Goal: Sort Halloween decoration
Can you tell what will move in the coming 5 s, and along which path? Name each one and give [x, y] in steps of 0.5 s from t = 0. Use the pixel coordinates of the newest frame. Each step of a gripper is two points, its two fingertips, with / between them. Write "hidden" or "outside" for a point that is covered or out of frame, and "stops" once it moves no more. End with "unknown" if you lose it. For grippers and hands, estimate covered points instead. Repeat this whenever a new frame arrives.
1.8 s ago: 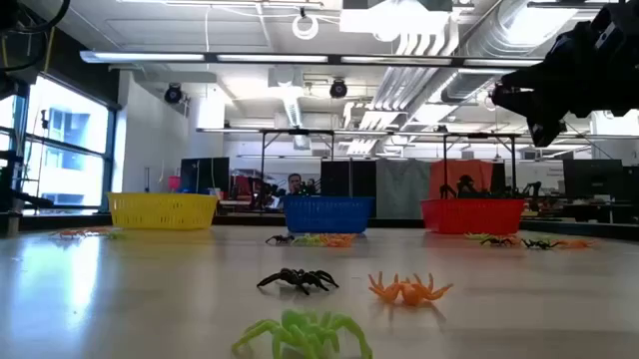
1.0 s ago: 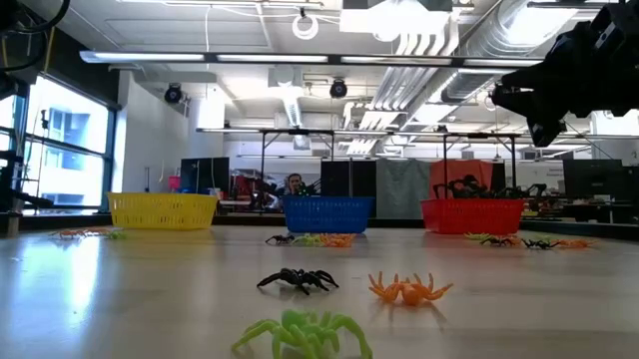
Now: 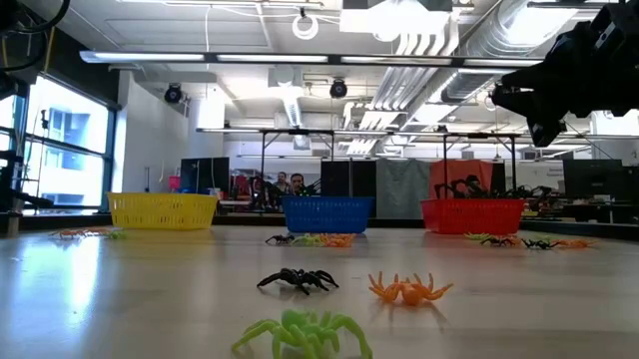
robot's left gripper: outside outside outside outside outside outside outside outside outside outside [5, 10]/outside

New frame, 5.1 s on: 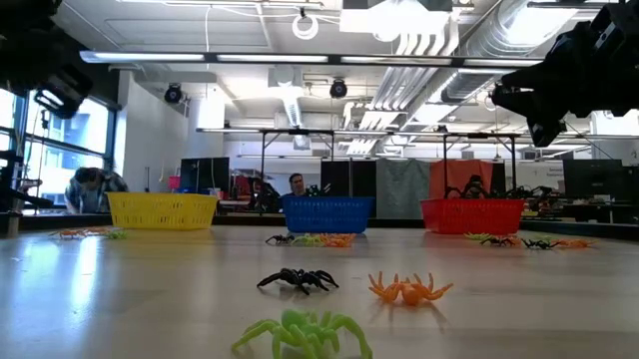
robot's left gripper: [70, 35]/[42, 11] [145, 89]/[145, 82] [145, 89]/[145, 82] [144, 91]/[146, 87] [140, 95]/[144, 92] [146, 72]/[147, 66] [147, 18]/[146, 9] outside outside [196, 5]/outside [209, 2]/outside
robot's right gripper: [503, 82]/[494, 99] [503, 82]/[494, 100] [503, 82]/[494, 99] [503, 82]/[494, 99] [503, 82]/[494, 99] [503, 82]/[494, 100] [503, 82]/[494, 99] [503, 82]/[494, 100] [490, 87]/[487, 105] [487, 85]/[487, 104] [493, 43]/[489, 64]

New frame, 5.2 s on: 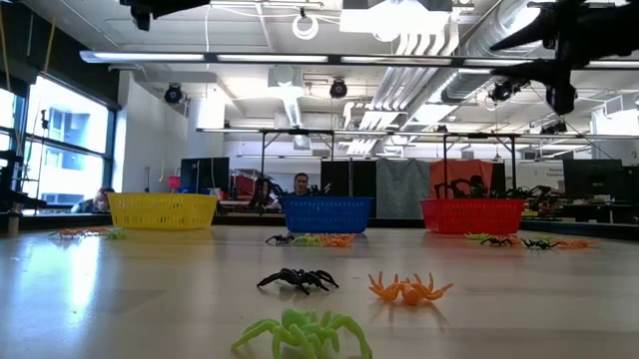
green toy spider: [540, 240] [540, 240] [540, 240] [540, 240] [540, 239] [539, 238] [532, 229] [450, 135] [478, 173] hidden hidden
robot's left gripper: outside [214, 11]/[216, 4] [214, 19]/[213, 11] [211, 30]/[210, 23] stops
robot's right gripper: [487, 57]/[489, 77] [494, 98]/[507, 108] [525, 173]/[541, 174] [538, 214]/[554, 211] [527, 244]/[544, 243] [537, 250]/[545, 250] [532, 230]/[533, 230] [447, 139]/[447, 139] [479, 174]/[479, 174] [486, 209]/[486, 209] [476, 208]/[487, 206]

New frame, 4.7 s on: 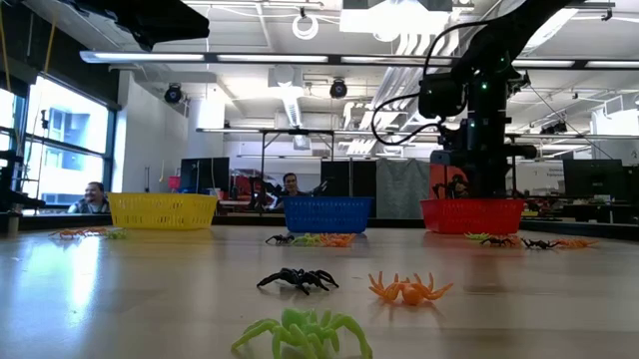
black toy spider: [496, 241] [496, 241] [496, 241] [496, 241] [497, 242] [493, 241] [452, 208] [377, 147] hidden hidden hidden
robot's left gripper: [211, 32]/[210, 25] [210, 34]/[209, 27] [208, 40]/[207, 34] [208, 41]/[207, 35] [208, 41]/[207, 35] [207, 43]/[207, 37] [207, 44]/[206, 38] [207, 45]/[206, 39] [203, 54]/[202, 50] stops
robot's right gripper: [479, 207]/[483, 207] [473, 195]/[485, 193] [439, 132]/[452, 135] [475, 196]/[492, 198] [488, 232]/[505, 237] [502, 260]/[518, 261] [471, 223]/[472, 223] [358, 136]/[358, 136] [325, 194]/[325, 194] [325, 200]/[329, 201] [317, 186]/[327, 189]

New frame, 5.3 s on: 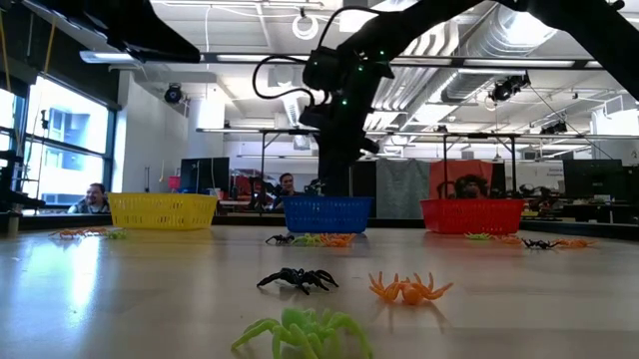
black toy spider: hidden hidden [329, 191] [322, 182] [320, 164] [314, 149] [304, 139] [294, 128] [303, 131] [310, 134] [311, 136]
robot's left gripper: [201, 58]/[200, 54] [201, 60]/[200, 56] [201, 61]/[200, 57] [211, 87]/[215, 87] [259, 119]/[264, 120] [270, 108]/[275, 105] [270, 121]/[275, 118] [295, 134]/[299, 131] stops
robot's right gripper: [322, 182]/[330, 184] [326, 183]/[335, 186] [321, 182]/[332, 184] [315, 180]/[322, 181] [319, 170]/[325, 168] [299, 138]/[308, 142] [287, 122]/[297, 127] [290, 123]/[296, 127] [299, 131]/[305, 134] [307, 136]/[313, 139] [308, 137]/[314, 140]

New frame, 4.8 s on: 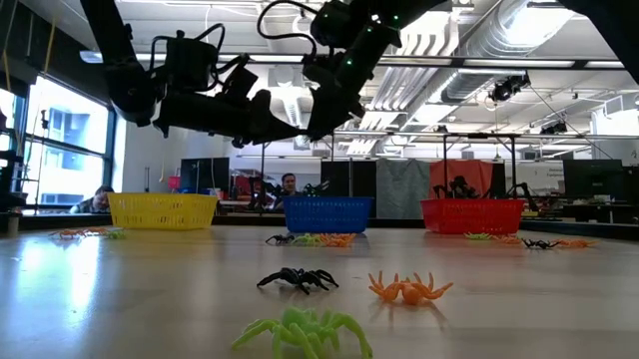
black toy spider: [313, 137] [310, 135] [309, 135] [305, 132] [352, 215] [367, 237] stops
robot's left gripper: [298, 133]/[298, 133] [297, 134]/[301, 132] [296, 133]/[302, 130] [306, 135]/[311, 132] [307, 137]/[312, 134] [302, 154]/[307, 152] [275, 132]/[278, 130] [228, 125]/[230, 120] [207, 113]/[213, 105] [209, 100]/[214, 90] [211, 93]/[216, 83]
robot's right gripper: [309, 137]/[315, 140] [308, 137]/[314, 140] [301, 132]/[307, 136] [303, 134]/[310, 137] [296, 128]/[303, 133] [348, 154]/[355, 157] [429, 182]/[433, 180] [458, 185]/[468, 190] [481, 218]/[489, 219] [478, 238]/[485, 240] [476, 239]/[477, 240]

